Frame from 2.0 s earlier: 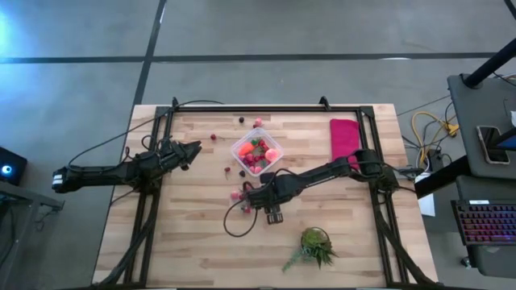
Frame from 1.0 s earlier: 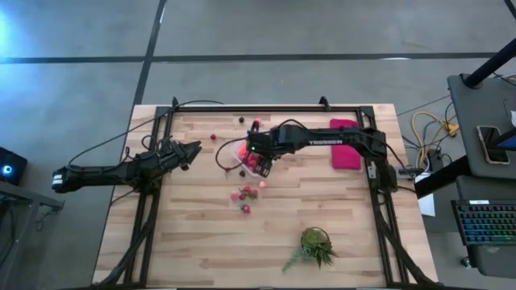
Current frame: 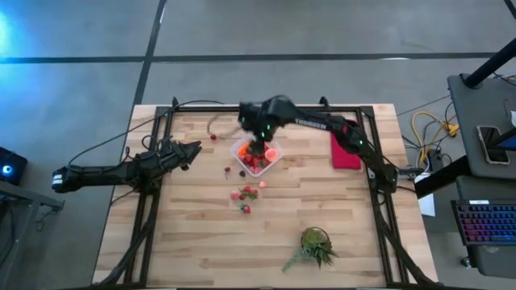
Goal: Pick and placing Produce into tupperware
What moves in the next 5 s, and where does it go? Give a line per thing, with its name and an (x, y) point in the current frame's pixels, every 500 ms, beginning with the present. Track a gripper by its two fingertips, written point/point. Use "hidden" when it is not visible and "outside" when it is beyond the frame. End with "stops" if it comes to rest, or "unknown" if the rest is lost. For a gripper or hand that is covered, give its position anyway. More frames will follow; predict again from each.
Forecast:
robot's right gripper: (256, 150)/(262, 141) (263, 189)/(266, 178) (264, 187)/(269, 177) (261, 189)/(265, 178) (257, 187)/(263, 178) (255, 190)/(262, 182) (261, 189)/(268, 182) (256, 187)/(263, 180) stops

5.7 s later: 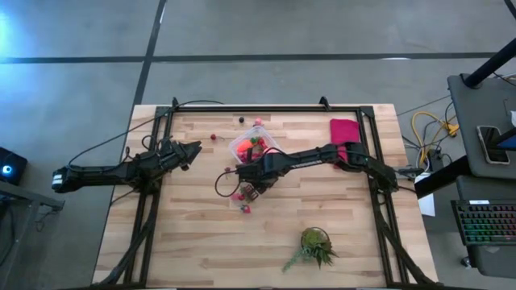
robot's right gripper: (261, 186)/(264, 183) (245, 158)/(249, 155) (246, 151)/(256, 144) (255, 187)/(258, 174) (254, 206)/(255, 193) (247, 222)/(253, 211) (244, 219)/(252, 212) (242, 210)/(251, 203) stops

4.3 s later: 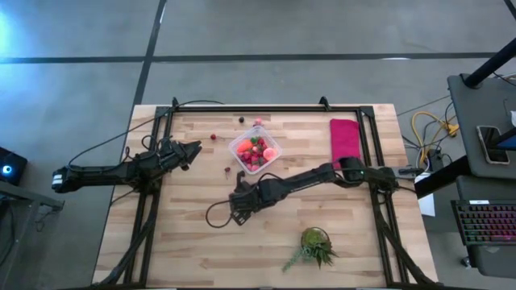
robot's right gripper: (242, 210)/(251, 202) (243, 209)/(250, 202) (246, 209)/(252, 202) (244, 209)/(248, 204) (237, 203)/(241, 197) (251, 158)/(256, 153) (254, 153)/(262, 146) (251, 180)/(257, 169) (256, 195)/(258, 183) (252, 202)/(254, 188) (251, 204)/(252, 190)

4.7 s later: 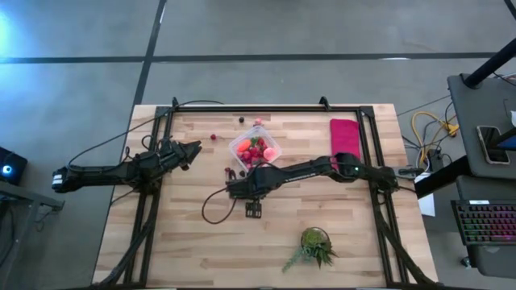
robot's right gripper: (251, 203)/(252, 190) (249, 203)/(251, 190) (250, 197)/(251, 187) (252, 198)/(253, 191) (254, 161)/(258, 155) (253, 153)/(259, 143) (250, 188)/(249, 174) (252, 195)/(248, 183) stops

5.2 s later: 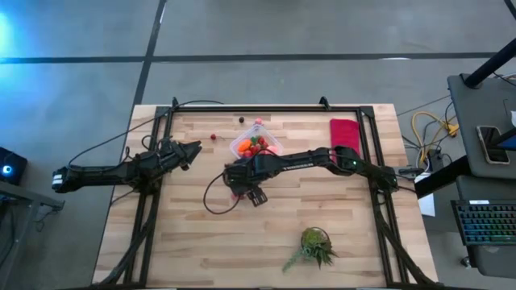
robot's right gripper: (249, 192)/(243, 182) (248, 193)/(243, 182) (246, 194)/(243, 182) (246, 192)/(244, 184) (240, 178)/(240, 170) (264, 148)/(268, 141) (253, 165)/(259, 154) (240, 192)/(245, 181) (241, 204)/(244, 191) stops

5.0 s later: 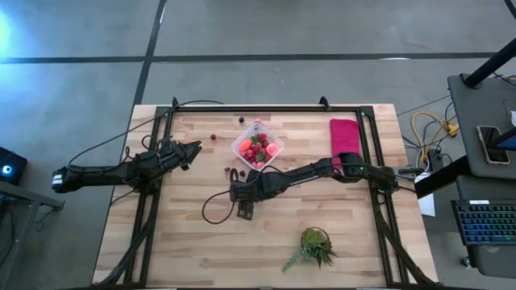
robot's right gripper: (241, 203)/(245, 191) (240, 201)/(243, 193) (240, 198)/(243, 193) (235, 188)/(238, 184) (253, 151)/(258, 147) (254, 157)/(262, 152) (243, 179)/(247, 168) (240, 185)/(241, 173) (236, 179)/(239, 168) (239, 176)/(244, 166) (238, 179)/(244, 170)

